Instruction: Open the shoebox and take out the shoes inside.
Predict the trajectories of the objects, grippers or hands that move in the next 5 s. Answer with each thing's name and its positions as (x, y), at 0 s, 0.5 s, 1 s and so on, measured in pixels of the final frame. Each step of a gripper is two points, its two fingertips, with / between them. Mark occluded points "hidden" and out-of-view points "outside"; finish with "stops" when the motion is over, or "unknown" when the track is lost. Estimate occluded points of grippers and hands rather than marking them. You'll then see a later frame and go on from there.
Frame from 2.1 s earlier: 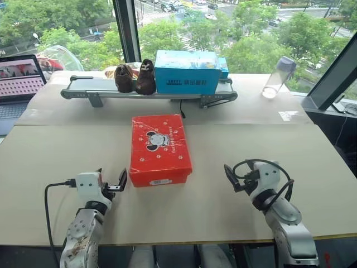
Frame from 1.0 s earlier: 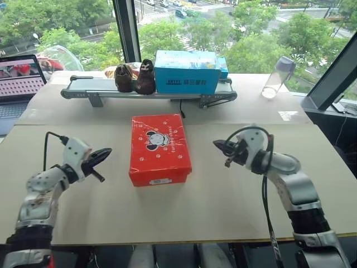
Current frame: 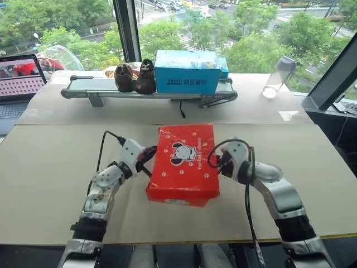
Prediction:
red shoebox: (184, 166) (189, 176) (188, 178) (188, 178) (188, 178) (179, 172) (168, 169) (152, 176) stops
left gripper: (157, 146)/(160, 149) (155, 155)/(158, 157) (125, 131)/(133, 144) (123, 133)/(127, 161) (120, 132)/(122, 162) (118, 121)/(118, 161) (112, 113)/(112, 162) (95, 114)/(100, 168) (95, 120)/(102, 153) (104, 125)/(109, 154) (106, 126)/(112, 155)
right gripper: (213, 159)/(216, 157) (218, 167)/(220, 165) (236, 160)/(244, 151) (224, 182)/(232, 169) (227, 173)/(230, 169) (201, 157)/(203, 153) (170, 147)/(172, 143) (136, 155)/(139, 151) (162, 140)/(164, 133) (178, 153)/(179, 133) (184, 155)/(180, 132)

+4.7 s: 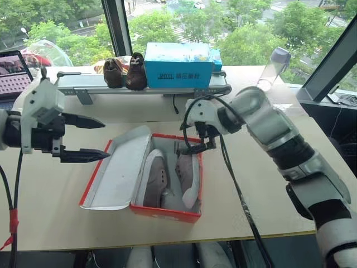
red shoebox: (153, 176) (155, 175) (157, 175) stops
grey shoe with white sole: (189, 178) (190, 176) (192, 174) (194, 173) (195, 173) (197, 173) (197, 173) (195, 175) (184, 178) (172, 140) (231, 115)
grey shoe with white sole: (153, 181) (155, 180) (157, 179) (159, 179) (160, 178) (161, 178) (160, 178) (157, 178) (155, 178) (156, 179) (159, 179)
left gripper: (105, 126)/(110, 155) (107, 127)/(113, 155) (109, 127)/(115, 156) (110, 127)/(117, 156) (111, 125)/(118, 155) (112, 124)/(120, 154) (113, 123)/(121, 153) (115, 122)/(123, 152) (119, 123)/(127, 152) (124, 119)/(131, 149) (131, 119)/(137, 147)
right gripper: (180, 154)/(180, 130) (187, 157)/(180, 134) (194, 160)/(180, 139) (200, 162)/(180, 143) (202, 161)/(181, 142) (203, 159)/(183, 141) (205, 162)/(188, 149) (205, 165)/(193, 157) (192, 165)/(188, 161) (188, 127)/(186, 124) (248, 112)/(246, 108)

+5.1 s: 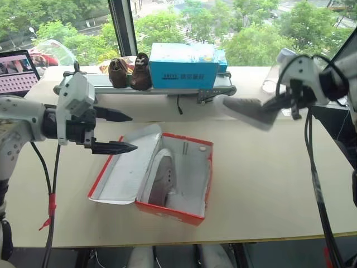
red shoebox: (159, 175) (157, 175) (157, 175) (161, 174) (160, 174) (159, 174) (156, 173) (151, 170) (146, 167) (147, 165) (149, 163)
grey shoe with white sole: (246, 111) (265, 149) (254, 151) (260, 153) (260, 153) (257, 152) stops
grey shoe with white sole: (160, 179) (158, 179) (158, 179) (161, 178) (161, 178) (159, 178) (156, 176) (151, 174) (145, 171) (153, 162) (164, 149)
left gripper: (133, 119)/(138, 147) (140, 117)/(144, 145) (137, 118)/(141, 146) (130, 120)/(136, 146) (128, 119)/(135, 146) (128, 119)/(135, 146) (126, 121)/(133, 147) (126, 121)/(132, 148) (125, 121)/(131, 148) (126, 121)/(132, 148) (128, 120)/(133, 147)
right gripper: (263, 110)/(261, 107) (267, 147)/(271, 142) (250, 154)/(258, 138) (203, 151)/(210, 140) (181, 170)/(183, 162) (165, 185)/(157, 179) (160, 188)/(152, 183) (154, 189)/(148, 183) (147, 189)/(144, 183) (148, 170)/(146, 166) (164, 152)/(162, 146)

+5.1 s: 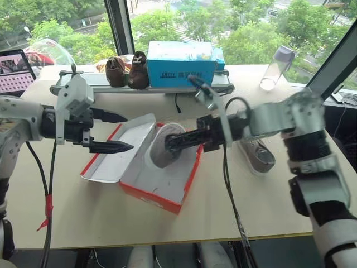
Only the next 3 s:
grey shoe with white sole: (256, 151) (260, 152) (260, 152) (261, 152) (263, 150) (264, 150) (266, 151)
grey shoe with white sole: (166, 146) (212, 113) (226, 136) (237, 147) (237, 144) stops
left gripper: (128, 120)/(134, 147) (135, 122)/(140, 147) (138, 124)/(143, 150) (138, 126)/(143, 152) (138, 126)/(143, 151) (118, 121)/(131, 139) (87, 113)/(113, 121)
right gripper: (168, 148)/(166, 142) (215, 118)/(214, 114) (236, 140)/(235, 136) (246, 147)/(245, 144) (246, 130)/(250, 126) (246, 121)/(257, 115) (240, 122)/(263, 114)

